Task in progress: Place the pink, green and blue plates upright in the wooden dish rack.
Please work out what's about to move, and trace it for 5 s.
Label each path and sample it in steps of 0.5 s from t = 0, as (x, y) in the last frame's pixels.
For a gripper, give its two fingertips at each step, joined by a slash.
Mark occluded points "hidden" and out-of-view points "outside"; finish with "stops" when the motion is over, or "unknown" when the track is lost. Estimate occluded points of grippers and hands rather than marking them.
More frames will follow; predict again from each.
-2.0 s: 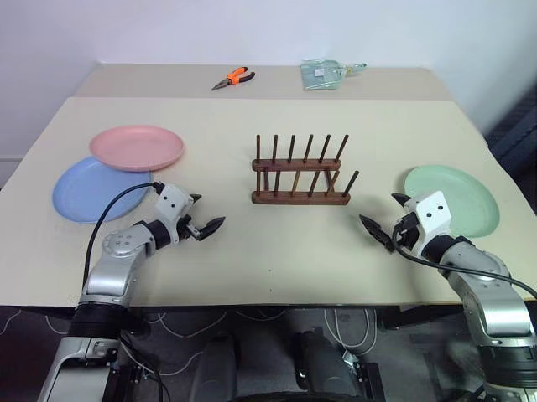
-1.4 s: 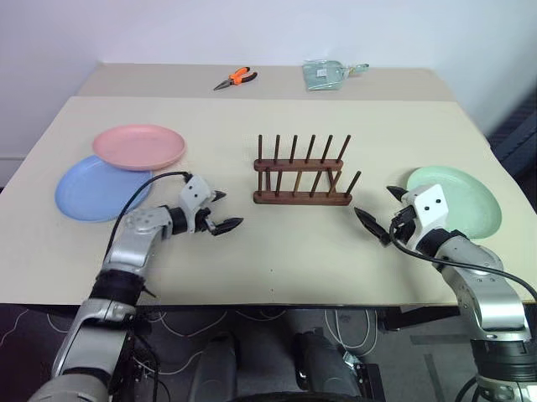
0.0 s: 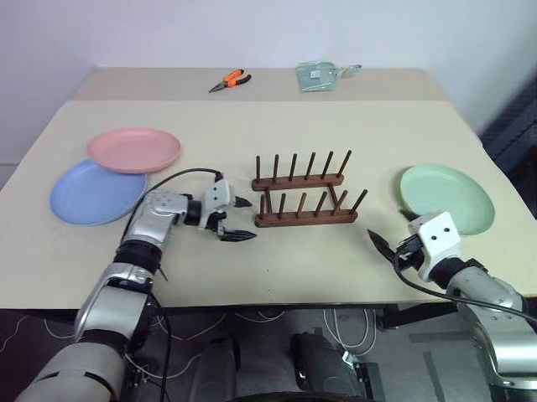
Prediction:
wooden dish rack: (305, 193) (315, 195) (316, 178) (294, 178) (306, 177) stops
pink plate: (134, 150) (148, 148) (148, 148) (121, 160) (133, 152) (138, 148) (164, 130) (326, 68) (346, 83) (366, 96) (380, 116)
green plate: (447, 199) (459, 206) (459, 206) (430, 193) (445, 201) (451, 203) stops
blue plate: (98, 190) (112, 186) (112, 186) (87, 200) (97, 191) (102, 187) stops
left gripper: (253, 205)/(258, 235) (263, 229)/(266, 240) (274, 207)/(278, 218) (217, 193)/(236, 218) (130, 158)/(138, 174) (122, 148)/(122, 158) (137, 146)/(139, 152) (279, 73)/(278, 78) (273, 107)/(275, 118) (260, 144)/(267, 163) (253, 178)/(263, 203)
right gripper: (399, 210)/(367, 229) (353, 230)/(348, 233) (350, 210)/(345, 215) (367, 203)/(338, 229) (351, 203)/(326, 230) (345, 200)/(320, 228) (366, 183)/(334, 212) (327, 115)/(310, 158) (345, 119)/(333, 147) (360, 129)/(352, 142) (371, 144)/(365, 145)

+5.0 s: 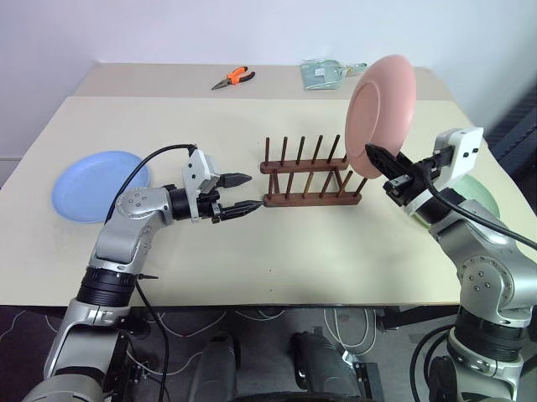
pink plate: (380, 116) (373, 130) (366, 143) (364, 148) (365, 149) (362, 148) (360, 148) (360, 148) (368, 151) (365, 149) (361, 148)
green plate: (451, 200) (452, 200) (453, 200) (465, 165) (428, 23) (324, 108) (321, 145) (319, 145) (327, 147) (323, 146) (320, 146)
blue plate: (101, 187) (101, 187) (102, 187) (103, 187) (104, 186) (101, 187) (101, 187) (99, 188) (105, 181) (135, 173) (238, 63)
left gripper: (253, 178)/(263, 203) (269, 186)/(280, 212) (286, 195)/(296, 222) (282, 196)/(293, 222) (243, 176)/(258, 197) (246, 192)/(258, 214) (246, 191)/(258, 213) (162, 150)/(191, 165) (85, 187)/(89, 196) (94, 182)/(97, 188) (180, 39)/(183, 45)
right gripper: (371, 144)/(365, 145) (402, 178)/(397, 182) (434, 212)/(429, 218) (447, 192)/(441, 198) (422, 43)/(412, 44) (324, 137)/(313, 137) (333, 144)/(311, 151) (350, 96)/(311, 142) (308, 129)/(282, 176) (309, 131)/(283, 177) (260, 106)/(252, 157)

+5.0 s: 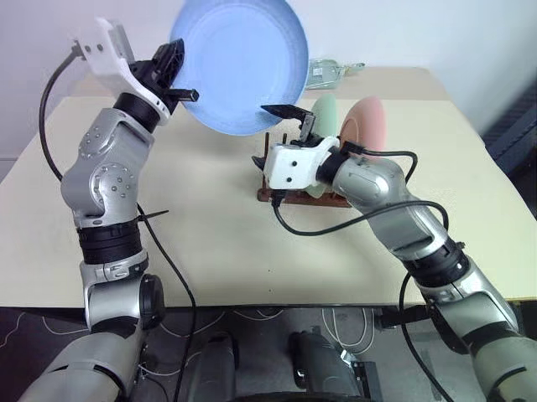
blue plate: (238, 63) (246, 70) (246, 63) (253, 90) (275, 122) (276, 131) (291, 148) (300, 146) (300, 146) (302, 147) (287, 143)
left gripper: (180, 39)/(183, 45) (157, 44)/(168, 48) (49, 50)/(95, 50) (199, 168)/(223, 185) (208, 175)/(231, 192) (211, 177)/(233, 194) (214, 179)/(237, 197) (215, 180)/(236, 198) (230, 183)/(249, 203) (237, 189)/(254, 210) (237, 189)/(254, 211)
right gripper: (260, 106)/(252, 157) (245, 136)/(248, 145) (239, 120)/(239, 127) (250, 110)/(238, 109) (276, 121)/(265, 119) (285, 90)/(253, 92) (303, 79)/(271, 93) (365, 88)/(334, 116) (301, 200)/(298, 205) (303, 185)/(301, 190) (291, 173)/(289, 178)

